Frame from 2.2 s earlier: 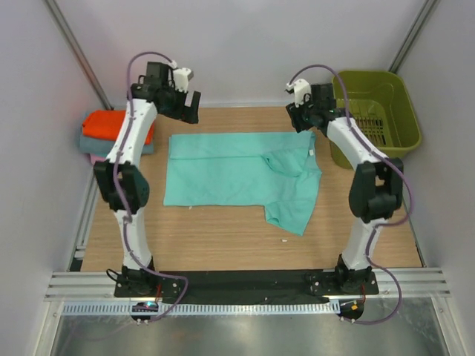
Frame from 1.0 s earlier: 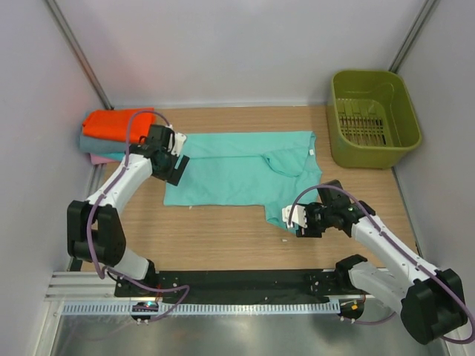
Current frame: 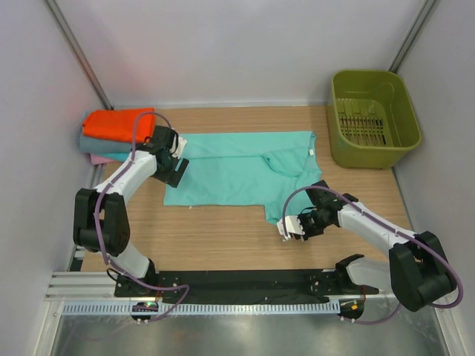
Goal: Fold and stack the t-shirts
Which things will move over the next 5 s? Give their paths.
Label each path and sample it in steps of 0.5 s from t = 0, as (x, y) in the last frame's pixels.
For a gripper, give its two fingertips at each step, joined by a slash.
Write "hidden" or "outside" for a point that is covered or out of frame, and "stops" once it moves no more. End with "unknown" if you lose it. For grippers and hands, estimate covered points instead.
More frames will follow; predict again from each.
teal t-shirt: (247, 174) (247, 174) (247, 174) (247, 174) (247, 174) (246, 170) (244, 162) (245, 151) (242, 152) (242, 152) (239, 156)
robot's left gripper: (154, 177)/(173, 185) (161, 192)/(175, 194) (163, 204)/(173, 203) (165, 209)/(174, 208) (170, 208)/(170, 208) (167, 198)/(167, 198) (167, 179)/(167, 179) (169, 146)/(170, 146) (166, 164)/(175, 164) (176, 156)/(184, 156) (176, 168)/(183, 168)
robot's right gripper: (299, 234)/(298, 231) (300, 229)/(300, 228) (299, 225)/(299, 225) (299, 225)/(299, 225) (300, 225)/(300, 225) (298, 208)/(298, 208) (296, 169)/(296, 169) (294, 115)/(295, 115) (287, 131)/(297, 120) (281, 151)/(292, 144) (281, 154)/(292, 147)

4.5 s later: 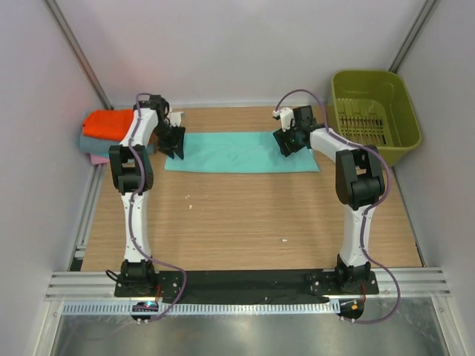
teal t-shirt: (242, 152) (238, 156) (235, 161) (234, 164) (235, 165) (237, 170) (239, 175) (240, 177) (244, 179) stops
robot's left gripper: (176, 158)/(184, 158) (176, 170)/(183, 170) (183, 198)/(189, 201) (189, 211)/(195, 216) (193, 215)/(194, 217) (204, 226)/(205, 228) (224, 235)/(226, 237) (237, 235)/(238, 237) (251, 239)/(252, 243) (255, 229)/(261, 250) (213, 203)/(231, 209)
robot's right gripper: (281, 152)/(292, 144) (281, 154)/(292, 147) (270, 135)/(282, 129) (266, 133)/(279, 126) (272, 136)/(286, 129) (273, 149)/(286, 144) (263, 141)/(277, 135) (256, 136)/(270, 130) (251, 137)/(265, 131) (268, 113)/(286, 106) (274, 187)/(288, 194)

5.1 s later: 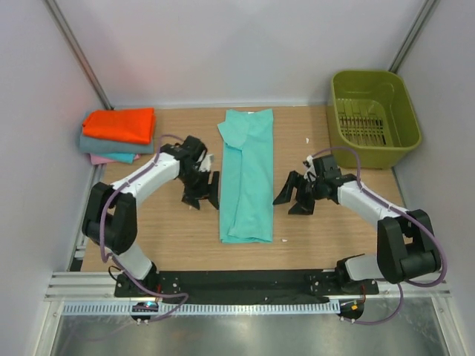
teal t-shirt: (247, 176) (247, 176) (247, 176) (247, 176) (247, 154) (246, 144) (246, 141) (246, 140) (246, 140) (245, 141) (244, 144)
robot's left gripper: (202, 209)/(219, 208) (210, 229)/(223, 221) (218, 232)/(226, 226) (223, 231)/(223, 231) (225, 200)/(225, 200) (226, 158)/(226, 158) (219, 149)/(226, 144) (207, 175)/(218, 167) (217, 176)/(227, 167) (225, 176)/(228, 173) (228, 178)/(228, 178)
robot's right gripper: (274, 202)/(288, 211) (268, 223)/(280, 234) (261, 232)/(270, 240) (266, 237)/(266, 237) (265, 197)/(265, 197) (267, 166)/(267, 166) (263, 143)/(270, 149) (273, 166)/(280, 173) (269, 173)/(276, 180) (267, 178)/(269, 180) (272, 173)/(272, 173)

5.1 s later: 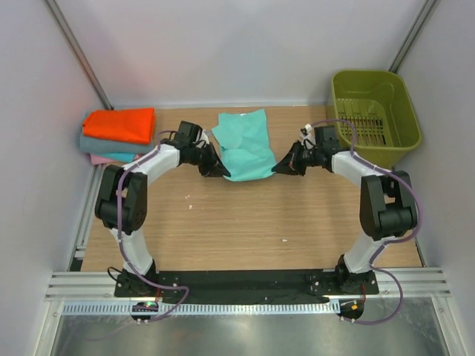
teal t-shirt: (244, 145) (244, 146) (245, 142) (245, 139) (245, 139) (245, 139) (217, 137) (177, 138) (151, 132) (137, 109) (125, 116)
robot's left gripper: (230, 175)/(230, 175) (229, 185)/(229, 185) (217, 114)/(231, 107) (208, 142)/(225, 136) (213, 144)/(225, 137) (232, 144)/(234, 142) (224, 142)/(224, 142) (171, 130)/(171, 130) (148, 123)/(148, 123) (129, 99)/(130, 99) (110, 100)/(110, 100)
robot's right gripper: (274, 171)/(274, 171) (276, 178)/(276, 178) (261, 106)/(268, 111) (261, 129)/(266, 135) (256, 140)/(261, 146) (256, 139)/(262, 145) (266, 133)/(276, 136) (286, 154)/(304, 151) (293, 162)/(311, 161) (295, 165)/(313, 166) (300, 165)/(318, 168)

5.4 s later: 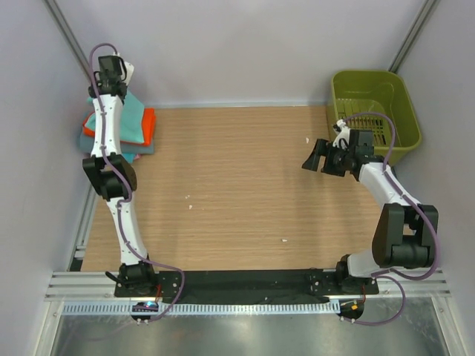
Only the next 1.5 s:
robot's left gripper: (106, 105)/(106, 105) (108, 87)/(130, 99) (146, 86)/(177, 92) (150, 114)/(179, 122)
robot's right gripper: (304, 166)/(321, 169) (310, 166)/(327, 171) (327, 122)/(351, 127) (338, 115)/(366, 120)

